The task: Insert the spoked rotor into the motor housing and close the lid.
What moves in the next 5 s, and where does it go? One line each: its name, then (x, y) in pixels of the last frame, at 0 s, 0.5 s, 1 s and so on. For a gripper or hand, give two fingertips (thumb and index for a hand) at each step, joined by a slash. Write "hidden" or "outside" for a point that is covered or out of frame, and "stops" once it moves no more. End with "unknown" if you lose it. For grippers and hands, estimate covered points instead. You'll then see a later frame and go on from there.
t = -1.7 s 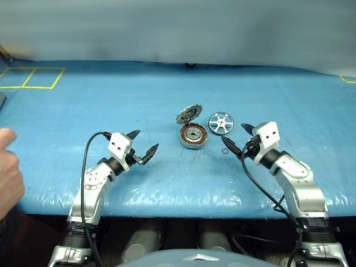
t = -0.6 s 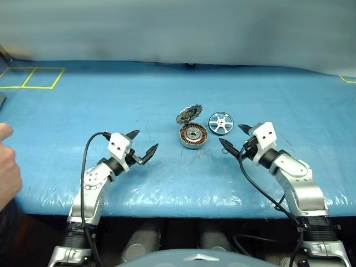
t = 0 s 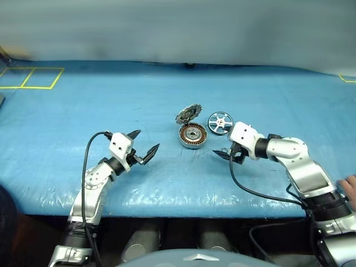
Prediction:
motor housing with copper windings: (194, 136) (194, 136) (194, 136) (194, 136) (182, 146) (172, 151) (170, 152) stops
round metal motor lid: (189, 114) (189, 114) (190, 114) (191, 113) (183, 124) (176, 130) (172, 130) (169, 130) stops
small dark ring washer: (225, 151) (225, 151) (225, 151) (225, 151) hidden (222, 151) (223, 151) (223, 151) hidden (188, 131) (187, 131)
left gripper: (141, 130)/(160, 144) (140, 133)/(159, 147) (140, 135)/(158, 148) (139, 136)/(158, 148) (136, 137)/(155, 149) (133, 137)/(151, 151) (136, 140)/(153, 155) (140, 144)/(157, 159) stops
right gripper: (212, 150)/(222, 129) (203, 153)/(208, 127) (196, 153)/(198, 125) (193, 149)/(196, 126) (179, 158)/(187, 138) (168, 163)/(179, 144) (182, 160)/(196, 144) (202, 155)/(220, 143) (209, 153)/(228, 145) (207, 155)/(226, 146) (197, 152)/(215, 142)
hand on the left: outside outside outside outside outside outside outside (4, 159)/(0, 179) (15, 164)/(9, 185) outside outside
hand on the right: (348, 204)/(339, 181) (352, 213)/(346, 197) (354, 193)/(348, 183) (353, 155)/(344, 148) (350, 153)/(341, 147) (349, 152)/(340, 146) (333, 144)/(327, 139) (313, 134)/(311, 129) (242, 138)/(233, 133) (213, 128)/(201, 123) (251, 131)/(237, 122)

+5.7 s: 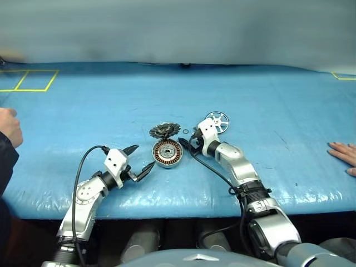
small dark ring washer: (186, 131) hidden (184, 133) hidden hidden (192, 133) (191, 142) (170, 147) (163, 150) stops
right gripper: (178, 138)/(194, 128) (181, 135)/(188, 131) (178, 133)/(186, 129) (168, 130)/(175, 125) (166, 129)/(169, 125) (185, 134)/(188, 131) (189, 144)/(191, 140) (170, 149)/(171, 145) (162, 152)/(164, 148) (161, 152)/(164, 148) (159, 155)/(166, 144)
hand on the left: (16, 112)/(18, 122) (14, 119)/(16, 131) (10, 104)/(14, 115) (13, 94)/(19, 103) (7, 91)/(20, 101) (7, 122)/(11, 136) outside outside outside outside outside
hand on the right: (347, 171)/(328, 151) (351, 177)/(335, 156) outside outside outside outside outside outside outside outside outside

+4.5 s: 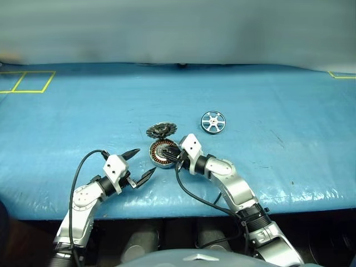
right gripper: (161, 152)/(164, 148) (159, 155)/(166, 144) (158, 153)/(163, 146) (157, 151)/(159, 148) (156, 145)/(157, 143) (159, 149)/(161, 147) (165, 160)/(176, 143) (171, 163)/(185, 141) (168, 160)/(182, 143) (166, 157)/(178, 144) (166, 156)/(177, 144)

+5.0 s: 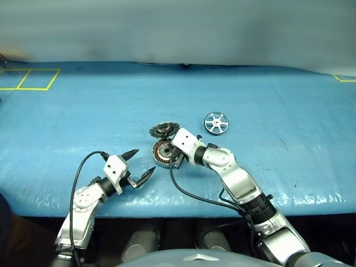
right gripper: (166, 156)/(177, 144) (165, 156)/(176, 144) (174, 152)/(184, 141) (196, 140)/(205, 130) (218, 128)/(225, 120) (212, 126)/(219, 120) (212, 127)/(219, 121) (210, 127)/(215, 123) stops
hand on the left: outside outside outside outside (2, 72)/(9, 86) (3, 75)/(15, 87) (2, 88)/(22, 100) (6, 88)/(31, 106) (1, 96)/(8, 101) (1, 88)/(6, 95) (0, 81)/(4, 88)

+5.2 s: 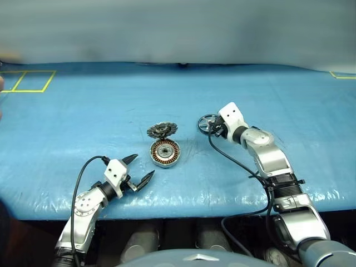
spoked rotor: (210, 125) (211, 125) (212, 126) (212, 126) (209, 128) (206, 130) (203, 143) (188, 145) (176, 145) (168, 149) (165, 151)
right gripper: (209, 127)/(214, 122) (207, 128)/(212, 123) (208, 129)/(213, 125) (209, 130)/(212, 126) (206, 131)/(210, 127) (204, 132)/(207, 127) (202, 146)/(206, 140) (188, 148)/(192, 142) (176, 148)/(179, 142) (171, 153)/(177, 141) (168, 149)/(171, 141)
hand on the left: (0, 78)/(3, 85) (2, 81)/(18, 94) (2, 82)/(22, 98) (2, 80)/(21, 94) (3, 83)/(19, 96) (3, 86)/(17, 98) outside outside outside outside outside

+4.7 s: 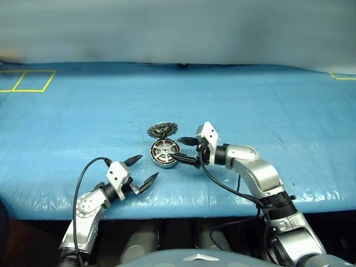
round metal motor lid: (162, 130) (162, 130) (162, 130) (163, 130) (165, 131) (165, 135) (166, 143) (167, 150) stops
left gripper: (143, 155)/(159, 172) (142, 155)/(158, 171) (141, 154)/(157, 170) (127, 144)/(140, 152) (135, 131)/(141, 133) (163, 125)/(165, 127) (171, 133)/(172, 135) (164, 146)/(165, 147) (150, 150)/(152, 151) (139, 154)/(141, 155) (140, 153)/(141, 155)
right gripper: (170, 155)/(177, 140) (166, 144)/(167, 142) (163, 150)/(164, 148) (172, 144)/(173, 143) (181, 145)/(182, 144) (190, 148)/(191, 146) (194, 147)/(195, 145) (189, 145)/(191, 142) (170, 150)/(179, 139) (160, 157)/(170, 139) (159, 155)/(170, 139)

